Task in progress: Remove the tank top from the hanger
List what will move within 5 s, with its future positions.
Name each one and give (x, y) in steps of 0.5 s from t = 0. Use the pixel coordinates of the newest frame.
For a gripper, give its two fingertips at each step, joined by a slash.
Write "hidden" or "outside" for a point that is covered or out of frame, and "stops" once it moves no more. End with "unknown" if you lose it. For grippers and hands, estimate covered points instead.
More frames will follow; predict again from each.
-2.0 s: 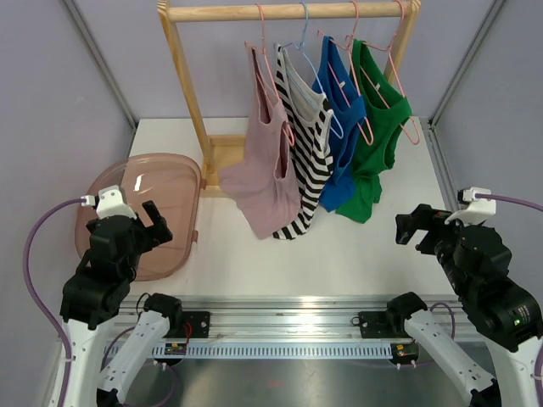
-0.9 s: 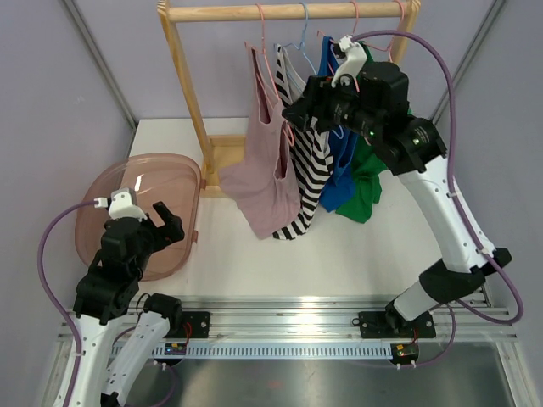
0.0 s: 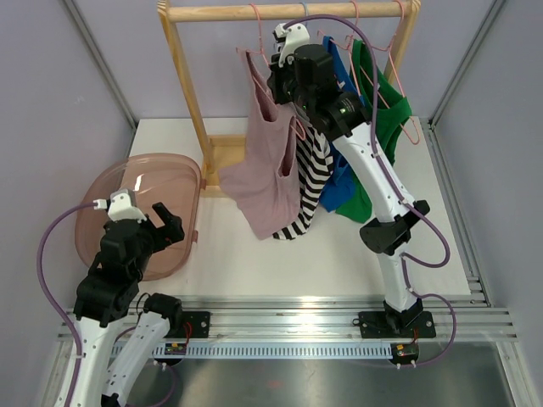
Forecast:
mauve tank top: (264, 166) (271, 179) (281, 195) (291, 211) (313, 243) (325, 258) (314, 253) (299, 254) (288, 273) stops
pink wire hanger: (270, 81) (283, 109) (302, 149) (320, 188) (345, 230) (357, 247) (355, 244) (341, 195) (286, 149) (286, 106) (278, 80)
robot's left gripper: (148, 229)/(179, 218) (148, 229)/(179, 218) (150, 229)/(181, 219) (181, 195)/(210, 192) (260, 202)/(288, 223) (288, 204)/(300, 212) (254, 188)/(254, 188) (229, 202)/(229, 202) (245, 251)/(249, 252) (202, 237)/(233, 244) (196, 236)/(227, 246)
robot's right gripper: (270, 82)/(271, 81) (269, 76)/(270, 76) (282, 88)/(283, 88) (320, 187)/(321, 186) (353, 238)/(354, 237) (357, 251)/(357, 251) (361, 255)/(361, 255) (345, 239)/(345, 238) (288, 180)/(288, 180) (287, 129)/(288, 129) (272, 92)/(273, 91)

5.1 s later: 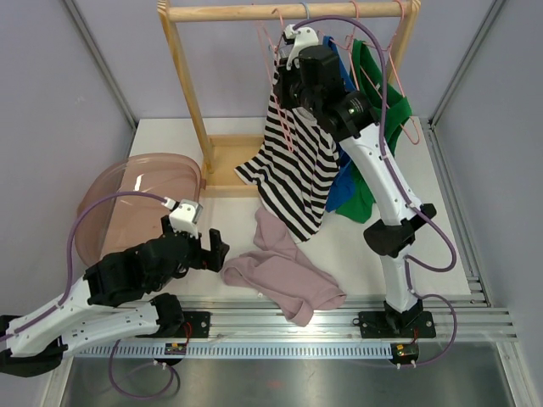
mauve tank top: (284, 274) (284, 274) (284, 274) (284, 274) (284, 274) (284, 274) (280, 268) (223, 235) (164, 220) (160, 238) (160, 238)
pink wire hanger: (277, 75) (280, 61) (281, 68) (287, 80) (284, 80) (287, 80) (287, 73) (287, 77) stops
robot's left gripper: (197, 237)/(228, 246) (203, 238)/(234, 247) (201, 237)/(231, 246) (203, 234)/(234, 239) (252, 238)/(282, 247) (273, 263)/(300, 275) (278, 273)/(279, 273) (223, 210)/(223, 210) (127, 191)/(127, 191) (132, 222)/(162, 207) (150, 215)/(180, 205)
robot's right gripper: (277, 89)/(278, 89) (279, 75)/(280, 74) (271, 83)/(280, 81) (281, 111)/(311, 100) (340, 187)/(365, 170) (378, 204)/(410, 199) (377, 212)/(408, 205) (375, 212)/(407, 205) (373, 208)/(404, 201) (370, 198)/(400, 194) (355, 160)/(385, 157)

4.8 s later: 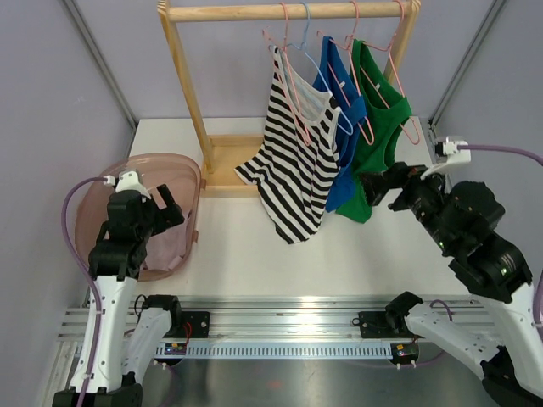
pink wire hanger: (287, 78) (287, 77) (288, 77) (288, 76) (288, 76) (288, 76) (284, 77) (284, 72) (277, 70) stops
black and white striped tank top: (294, 156) (294, 156) (294, 156) (296, 160) (308, 176) (320, 193) (326, 237) (323, 266) stops
light blue wire hanger: (309, 77) (309, 77) (308, 78) (312, 85) (332, 116) (352, 146) (364, 228) (354, 262) (353, 261) (350, 257) (350, 256)
robot's left gripper: (148, 219)/(179, 208) (160, 215)/(190, 207) (166, 215)/(196, 209) (169, 215)/(199, 209) (171, 215)/(200, 209) (180, 210)/(208, 209) (217, 215)/(241, 224) (273, 226)/(299, 245) (292, 230)/(294, 232) (284, 224)/(286, 226) (280, 221)/(291, 227)
robot's right gripper: (361, 173)/(394, 170) (337, 117)/(363, 112) (310, 69)/(329, 64) (309, 71)/(309, 71) (318, 52)/(318, 52) (357, 116)/(357, 116) (377, 225)/(377, 225) (364, 263)/(364, 263) (365, 259)/(365, 259) (362, 252)/(362, 252) (362, 253)/(362, 253)

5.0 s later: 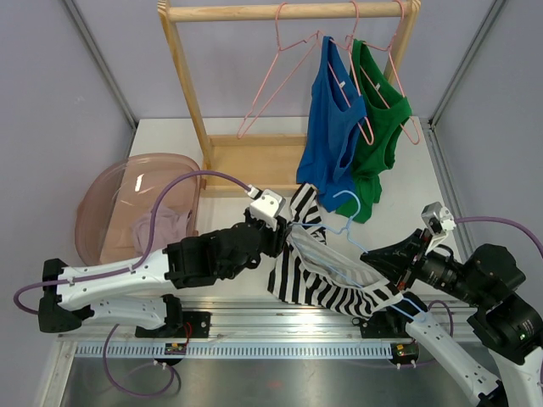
pink wire hanger: (278, 71) (280, 72) (279, 73) (279, 73) (280, 73) (280, 73) (279, 73) (279, 73) (280, 72) (277, 72) (259, 74)
light blue wire hanger: (350, 256) (350, 255) (345, 261) (341, 246) (350, 165) (347, 147) (345, 129) (335, 104) (322, 78) (303, 69) (267, 75)
robot's left gripper: (280, 221)/(290, 227) (283, 224)/(284, 225) (254, 210)/(254, 210) (262, 227)/(262, 227) (286, 266)/(286, 266) (287, 272)/(287, 272) (255, 260)/(281, 273) (230, 249)/(260, 259) (226, 248)/(256, 259) stops
robot's right gripper: (362, 253)/(362, 253) (363, 253)/(363, 253) (362, 263)/(362, 263) (359, 254)/(359, 254) (364, 190)/(364, 190) (356, 185)/(356, 185) (363, 146)/(363, 146) (338, 100)/(338, 100) (322, 72)/(322, 72) (298, 71)/(298, 71) (263, 75)/(263, 75)

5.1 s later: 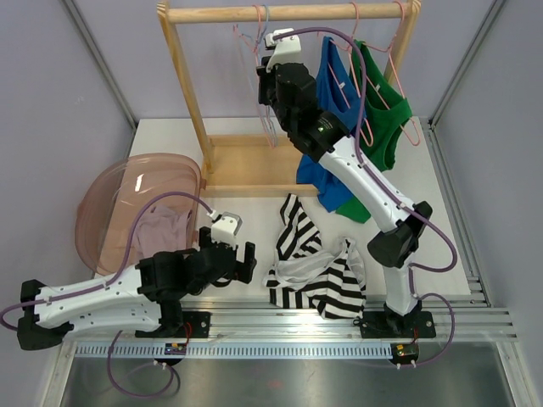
black and white striped tank top: (317, 270) (318, 270) (319, 270) (289, 261) (213, 240) (128, 219) (131, 238) stops
light blue wire hanger: (261, 75) (273, 74) (265, 73) (263, 72) (262, 72) (262, 72) (271, 75) (263, 74) (268, 75) (275, 75) (277, 74)
robot's left gripper: (226, 250)/(255, 260) (265, 251)/(294, 263) (297, 263)/(321, 277) (287, 257)/(287, 257) (201, 202)/(201, 202) (113, 217)/(140, 198) (170, 214)/(198, 209) (194, 217)/(221, 219) stops
robot's right gripper: (263, 75)/(263, 75) (307, 104)/(346, 97) (372, 201)/(403, 191) (375, 212)/(405, 201) (376, 213)/(406, 202) (359, 200)/(389, 191) (332, 182)/(364, 174) (334, 139)/(373, 136) (347, 89)/(378, 88) (345, 77)/(358, 75) (345, 76)/(345, 76)

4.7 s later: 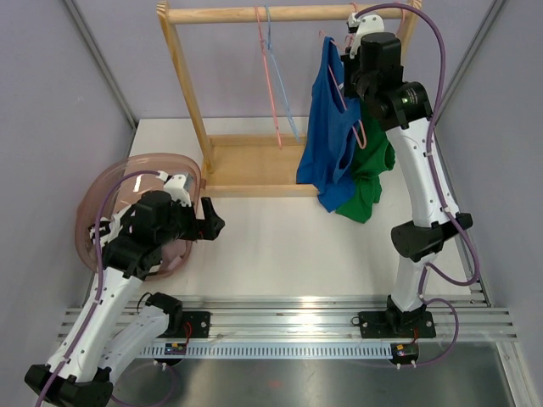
blue tank top: (329, 136) (332, 140) (335, 147) (337, 206) (328, 224) (325, 232) (308, 232) (306, 247) (303, 259) stops
pink wire hanger: (346, 80) (350, 92) (354, 110) (352, 206) (340, 243) (340, 250) (334, 249) (336, 203) (373, 158) (362, 120) (325, 87)
robot's left gripper: (196, 220)/(224, 222) (195, 220)/(223, 222) (192, 218)/(220, 221) (224, 209)/(248, 218) (273, 217)/(299, 234) (281, 219)/(281, 219) (221, 191)/(221, 191) (250, 221)/(250, 221) (274, 271)/(274, 271) (236, 248)/(264, 260) (226, 247)/(254, 259)
robot's right gripper: (349, 79)/(350, 79) (346, 71)/(346, 71) (360, 112)/(360, 112) (354, 213)/(354, 213) (340, 247)/(340, 247) (343, 254)/(343, 254) (347, 255)/(347, 255) (347, 224)/(347, 224) (377, 178)/(377, 178) (357, 137)/(357, 137) (328, 88)/(328, 88)

